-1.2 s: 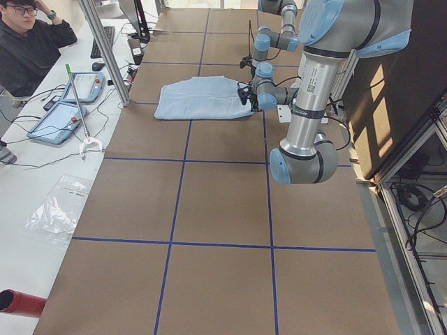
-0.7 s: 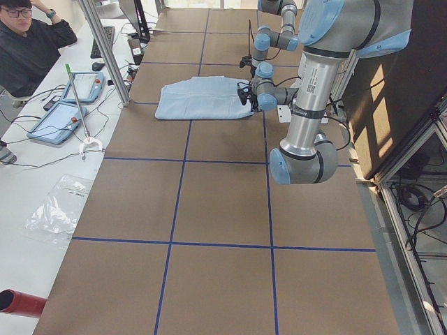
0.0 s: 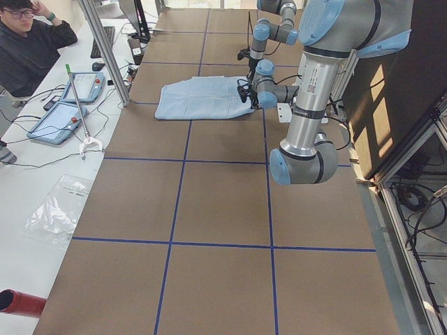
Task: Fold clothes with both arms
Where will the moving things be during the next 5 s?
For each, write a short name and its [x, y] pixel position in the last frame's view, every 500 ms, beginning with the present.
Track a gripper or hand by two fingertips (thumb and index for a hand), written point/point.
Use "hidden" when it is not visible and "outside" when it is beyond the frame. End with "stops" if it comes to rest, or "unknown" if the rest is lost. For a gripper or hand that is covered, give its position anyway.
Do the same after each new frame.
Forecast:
light blue shirt: [205, 98] [216, 97] [226, 96] [224, 99] [222, 100] [219, 99] [216, 98] stops
hand on the left: outside outside outside outside [60, 63]/[65, 64] [82, 58]/[89, 59] [92, 56]/[99, 58] [89, 56]/[97, 58] [88, 56]/[96, 58] [87, 56]/[94, 58] [85, 56]/[91, 57]
hand on the right: [34, 12]/[31, 7] [35, 12]/[31, 7] [36, 12]/[32, 7] [37, 10]/[33, 5] [47, 14]/[44, 11] [68, 28]/[70, 29] [84, 43]/[89, 46] [91, 53]/[96, 58] [92, 53]/[98, 59] [91, 54]/[97, 59] [88, 53]/[93, 58]
robot's left gripper: [252, 108]/[252, 108] [257, 97]/[257, 97] [273, 83]/[273, 83] [268, 86]/[268, 85] [236, 88]/[236, 88] [210, 104]/[210, 103] [199, 106]/[199, 106] [196, 107]/[196, 107] [195, 110]/[194, 104] [187, 116]/[183, 101] [173, 136]/[173, 119]
robot's right gripper: [251, 86]/[251, 86] [257, 78]/[257, 78] [269, 64]/[269, 64] [253, 63]/[253, 63] [229, 70]/[229, 70] [209, 80]/[209, 80] [201, 83]/[201, 83] [199, 84]/[199, 84] [196, 85]/[200, 83] [192, 84]/[199, 78] [186, 64]/[189, 57]

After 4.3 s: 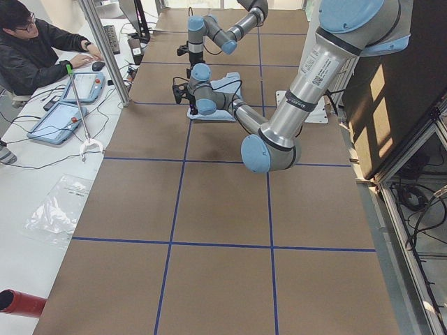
hand on the right: [93, 54]/[99, 59] [90, 53]/[95, 58] [86, 53]/[90, 57] [85, 53]/[89, 57] [86, 52]/[90, 57] [87, 53]/[91, 57] [86, 53]/[91, 56] [82, 50]/[87, 52] [83, 51]/[88, 53] [86, 52]/[91, 55] [88, 52]/[92, 56]
robot's left gripper: [191, 113]/[188, 100] [180, 125]/[178, 109] [162, 152]/[166, 134] [153, 201]/[165, 182] [170, 237]/[181, 214] [176, 244]/[187, 221] [186, 249]/[194, 225] [196, 242]/[201, 217] stops
robot's right gripper: [194, 85]/[200, 80] [187, 77]/[192, 70] [186, 44]/[187, 36] [198, 17]/[197, 10] [211, 9]/[209, 3] [217, 9]/[216, 3] [220, 10]/[220, 5] [220, 10]/[220, 5] [221, 7]/[222, 2] stops

